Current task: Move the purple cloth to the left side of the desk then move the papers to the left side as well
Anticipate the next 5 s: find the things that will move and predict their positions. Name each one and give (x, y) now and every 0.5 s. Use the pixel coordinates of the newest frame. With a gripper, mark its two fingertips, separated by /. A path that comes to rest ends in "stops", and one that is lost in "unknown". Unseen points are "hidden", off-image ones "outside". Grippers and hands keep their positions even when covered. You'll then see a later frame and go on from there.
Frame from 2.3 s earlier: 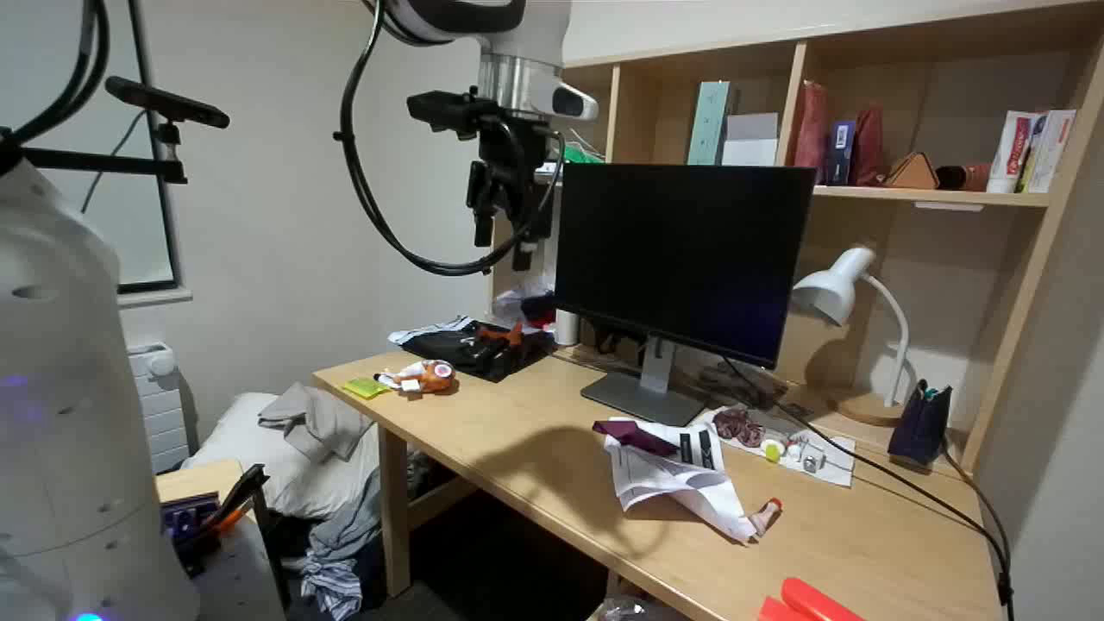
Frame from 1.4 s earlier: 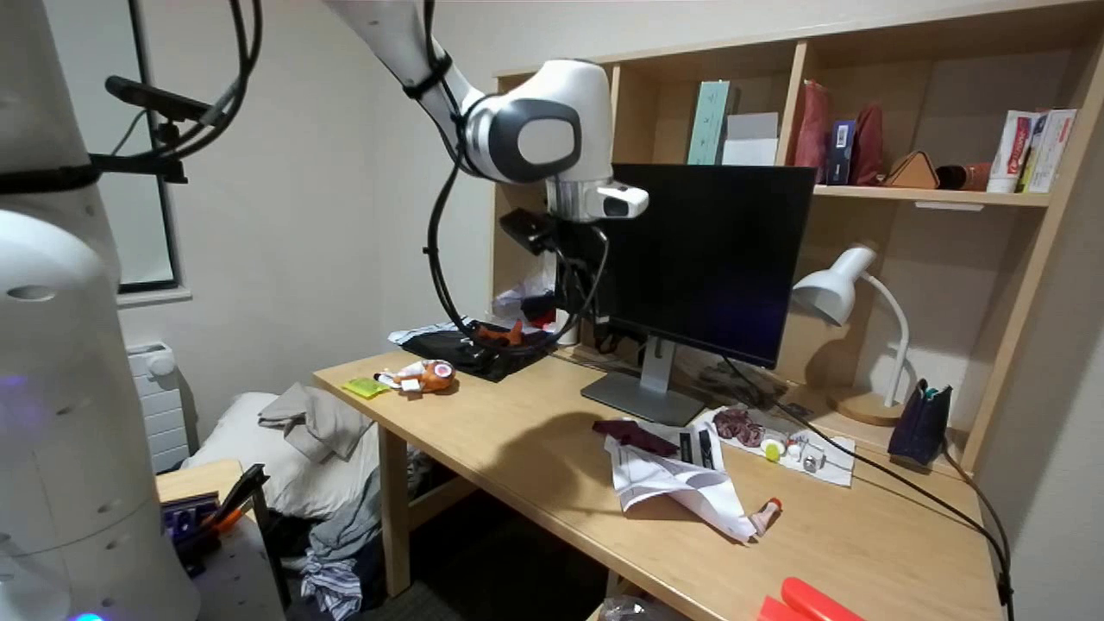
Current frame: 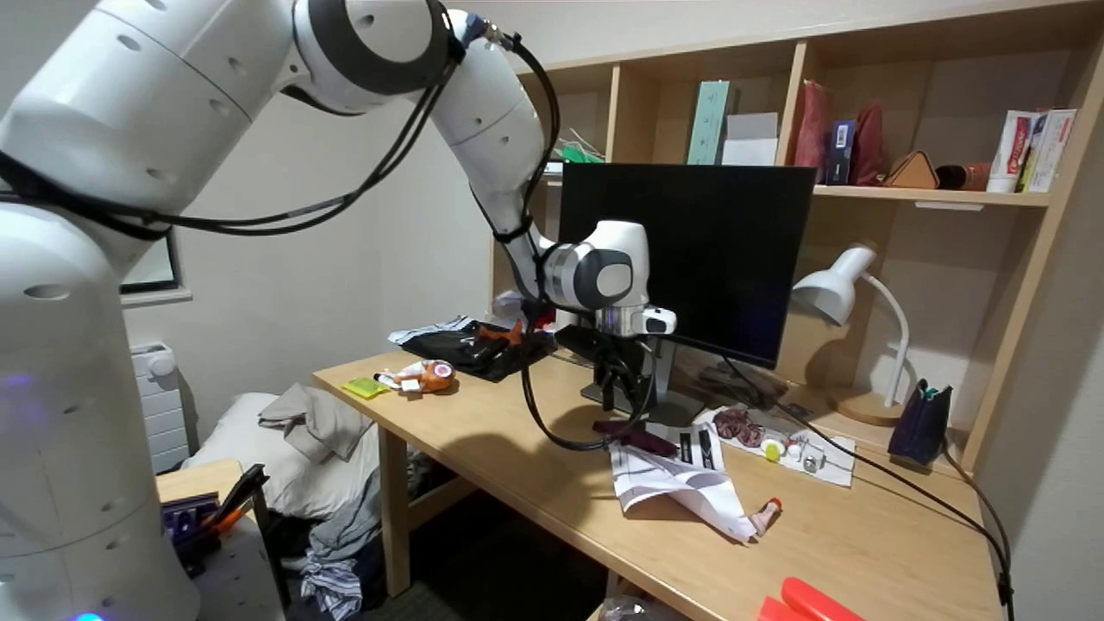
gripper: (638, 430)/(610, 411) (647, 431)/(618, 414) (644, 433)/(613, 417) (646, 433)/(615, 417) (648, 461)/(618, 442) (638, 455)/(612, 435) (651, 457)/(624, 438) (651, 455)/(627, 432) (646, 421)/(622, 400) stops

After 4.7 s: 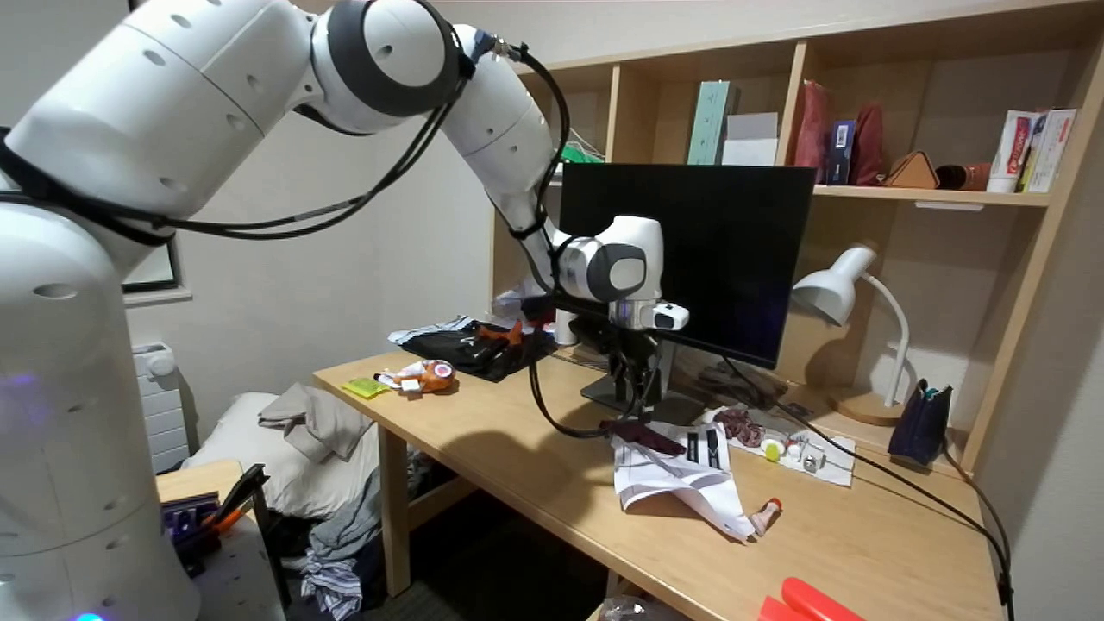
purple cloth: (642, 436) (642, 436) (642, 436) (642, 436) (650, 436) (660, 438) (669, 430) (694, 392) (763, 392) (796, 414) (752, 413)
crumpled white printed papers: (683, 474) (683, 474) (683, 474) (683, 474) (691, 478) (700, 483) stops
gripper: (644, 422)/(622, 402) (641, 423)/(620, 403) (640, 432)/(619, 411) (648, 446)/(627, 425) (652, 448)/(639, 434) (653, 442)/(650, 439) (663, 435)/(661, 433) (689, 392)/(687, 391) (755, 403)/(753, 401) (797, 425)/(796, 423) (718, 412)/(716, 410)

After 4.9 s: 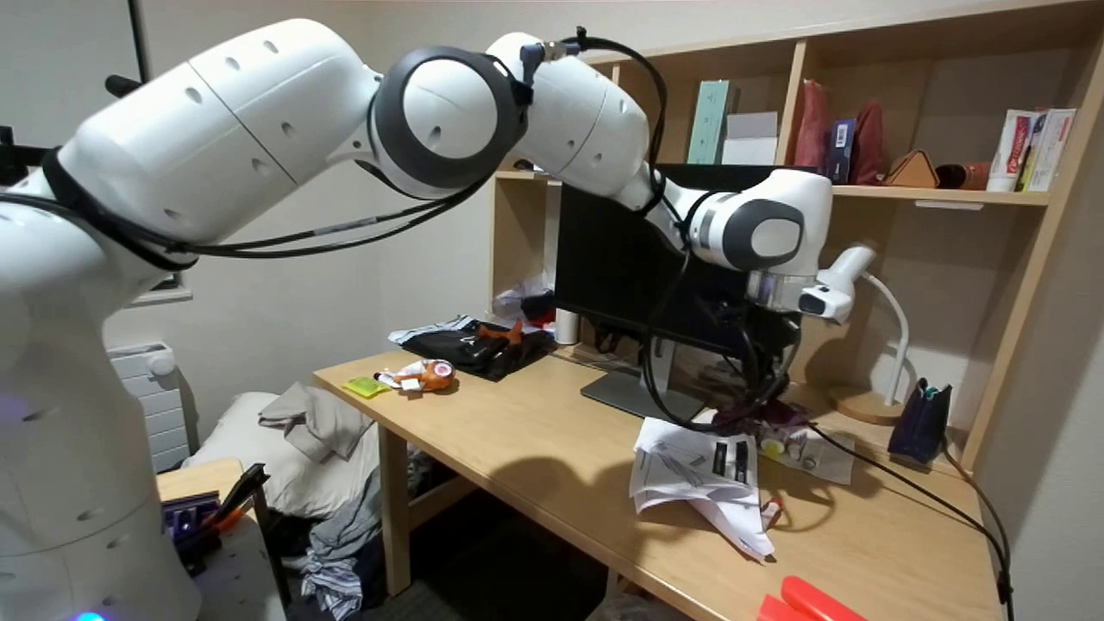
purple cloth: (766, 414) (714, 409) (662, 404) (559, 402) (469, 390) (441, 390) (417, 395) stops
gripper: (752, 417)/(750, 415) (650, 406)/(649, 405) (643, 407)/(641, 406) (549, 408)/(547, 407) (460, 396)/(458, 395) (436, 393)/(433, 392) (411, 398)/(409, 398) (417, 396)/(402, 392) (433, 397)/(401, 390) (456, 389)/(420, 379) (516, 369)/(484, 353)

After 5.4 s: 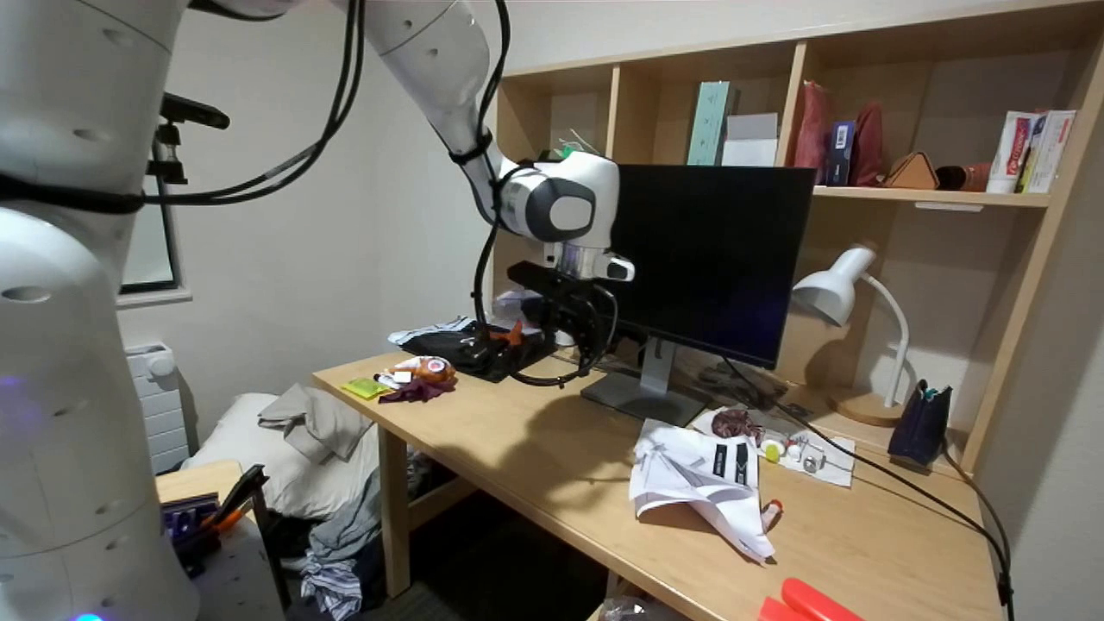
crumpled white printed papers: (700, 483) (700, 483) (700, 483) (700, 483) (700, 483) (701, 483) (702, 485) (715, 480) (708, 461) (655, 420) (550, 376)
gripper: (582, 374)/(550, 355) (629, 400)/(598, 375) (646, 408)/(619, 381) (646, 462)/(634, 426) (671, 489)/(659, 448) (684, 504)/(674, 460) (673, 517)/(667, 470) (674, 515)/(670, 487) (661, 475)/(661, 472) (605, 417)/(603, 414) (519, 374)/(517, 372)

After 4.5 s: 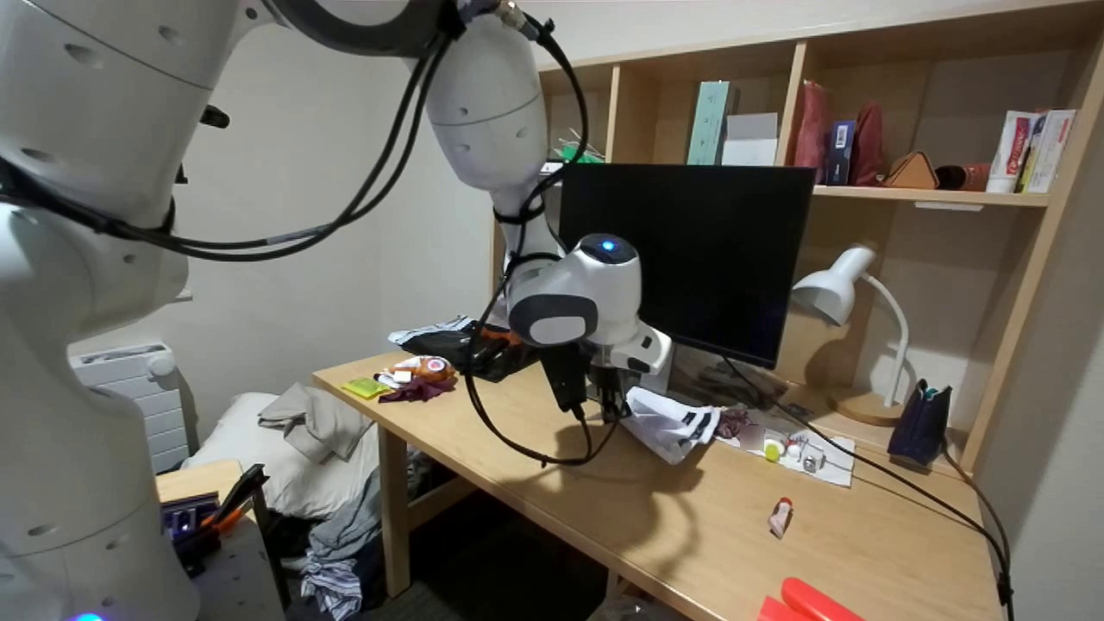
crumpled white printed papers: (662, 423) (557, 379) (540, 360) (526, 339) (512, 321) (489, 308) (480, 302) (480, 299) (466, 283) (435, 268) (458, 291)
gripper: (610, 421)/(609, 417) (525, 376)/(523, 374) (493, 361)/(491, 359) (501, 307)/(499, 305) (498, 265)/(495, 264) (464, 244)/(461, 243) (451, 211)/(448, 211) (458, 226)/(456, 226) (426, 205)/(424, 205) (404, 188)/(402, 188) (475, 233)/(473, 233)

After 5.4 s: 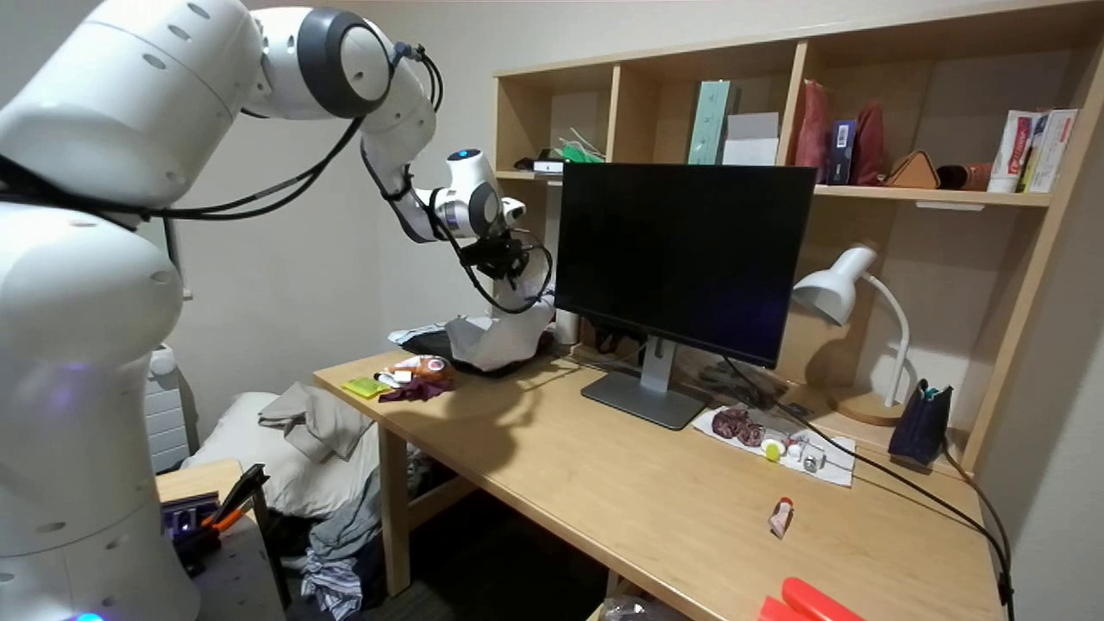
crumpled white printed papers: (505, 321) (480, 344) (466, 348) (457, 347) (454, 354) stops
gripper: (514, 287)/(512, 287) (475, 332)/(472, 332) (439, 332)/(437, 332) (420, 317)/(409, 317) (446, 333)/(417, 335) (477, 342)/(440, 357) (468, 340)/(429, 358) (465, 355)/(424, 372) (470, 357)/(432, 376) (477, 354)/(439, 371) (476, 366)/(439, 384)

